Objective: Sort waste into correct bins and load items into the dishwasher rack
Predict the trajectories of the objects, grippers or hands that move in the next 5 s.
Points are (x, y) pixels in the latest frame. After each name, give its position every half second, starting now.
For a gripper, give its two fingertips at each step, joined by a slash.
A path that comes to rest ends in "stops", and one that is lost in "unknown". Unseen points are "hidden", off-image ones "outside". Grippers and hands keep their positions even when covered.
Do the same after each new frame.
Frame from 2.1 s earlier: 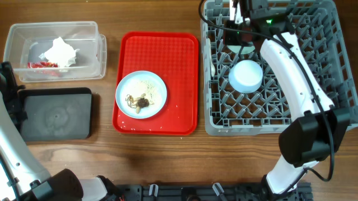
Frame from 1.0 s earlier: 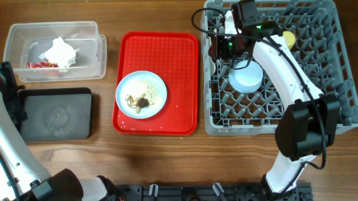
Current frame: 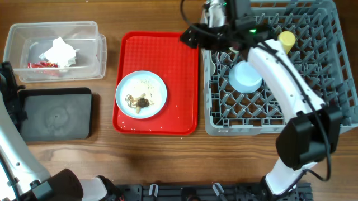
light blue plate: (141, 94) (141, 94) (141, 94) (141, 94) (141, 94) (141, 94) (141, 94) (141, 94) (141, 96) (141, 101) (135, 102)
rice and food scraps: (142, 97) (142, 97) (142, 97) (142, 97) (142, 97) (142, 97) (142, 97) (142, 97) (142, 99) (142, 102) (136, 104)
robot's left gripper: (16, 118)/(6, 84) (16, 118)/(6, 84) (28, 112)/(17, 78) (101, 74)/(117, 45) (140, 72)/(165, 53) (157, 82)/(173, 74) (161, 87)/(170, 83) (162, 89)/(169, 86) (165, 90)/(167, 89) (164, 92)/(164, 92) (158, 90)/(158, 90)
robot's right gripper: (183, 36)/(199, 38) (254, 9)/(274, 25) (260, 11)/(280, 27) stops

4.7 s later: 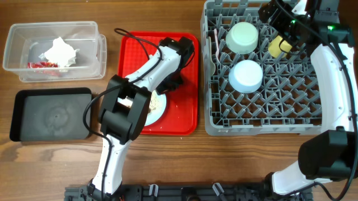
light blue plate: (140, 102) (131, 102) (124, 100) (98, 93) (78, 95) (58, 98) (51, 94) (49, 89) (51, 86) (52, 87) (77, 85)
rice and food scraps: (142, 103) (132, 104) (124, 103) (96, 103) (79, 107) (63, 110) (57, 114) stops
robot's left gripper: (162, 92)/(162, 92) (152, 88)/(152, 88) (144, 85)/(144, 85) (118, 77)/(118, 77) (78, 75)/(78, 75) (60, 74)/(60, 74) (46, 78)/(46, 78) (35, 71)/(35, 71) (31, 68)/(31, 67) (35, 71)/(35, 71) (51, 69)/(51, 69)

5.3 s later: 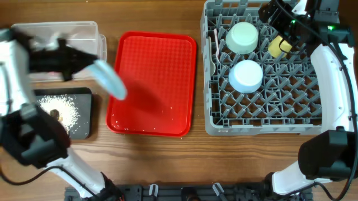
light blue plate: (107, 79) (131, 83) (155, 86) (159, 87) (157, 87) (157, 88) (157, 88) (168, 67) (180, 46) (192, 25) (205, 25)
robot's left gripper: (100, 58)/(100, 58) (164, 60)/(164, 60) (178, 80)/(180, 79) (155, 72)/(162, 70) (95, 54)/(117, 35) (46, 69)/(64, 45) (37, 73)/(54, 48) stops
robot's right gripper: (260, 11)/(280, 27) (260, 11)/(280, 27) (260, 11)/(280, 27) (261, 9)/(280, 27) (198, 20)/(220, 30) (168, 58)/(190, 57) (170, 76)/(182, 74) (176, 82)/(182, 81) (182, 79)/(183, 79) (226, 23)/(226, 23) (260, 16)/(260, 16)

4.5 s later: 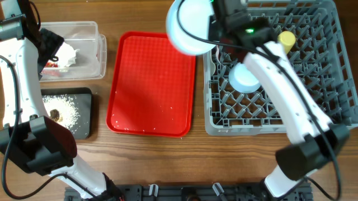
light blue plate: (192, 25) (205, 25) (218, 25) (223, 25) stops
robot's right gripper: (226, 23)/(226, 23) (260, 16)/(260, 16) (247, 26)/(248, 26) (240, 28)/(246, 29) (210, 13)/(240, 20) (150, 22)/(178, 18) (155, 64)/(168, 61) (169, 70)/(169, 70) (191, 43)/(200, 42) (241, 60)/(253, 60) (235, 85)/(271, 85)

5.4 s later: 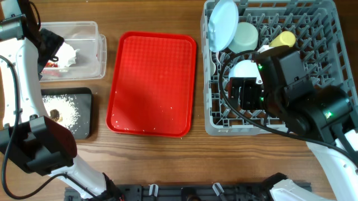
robot's left gripper: (37, 73)/(54, 48) (37, 73)/(54, 48) (37, 73)/(54, 48) (37, 73)/(54, 48) (37, 73)/(54, 48) (37, 73)/(54, 48) (37, 73)/(54, 48) (37, 73)/(54, 48) (37, 74)/(54, 49) (48, 77)/(68, 54) (60, 86)/(86, 67)
robot's right gripper: (229, 87)/(265, 86) (218, 82)/(250, 76) (219, 102)/(247, 88) (223, 112)/(250, 99) (235, 109)/(264, 100) (255, 103)/(285, 100) (259, 102)/(290, 101) stops

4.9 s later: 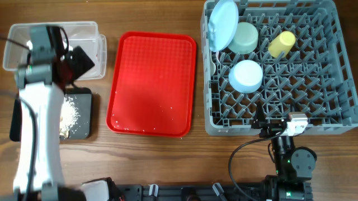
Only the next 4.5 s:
robot's left gripper: (58, 81)/(84, 63) (75, 105)/(102, 92) (80, 110)/(107, 102) (81, 109)/(109, 103) (91, 108)/(118, 105) stops

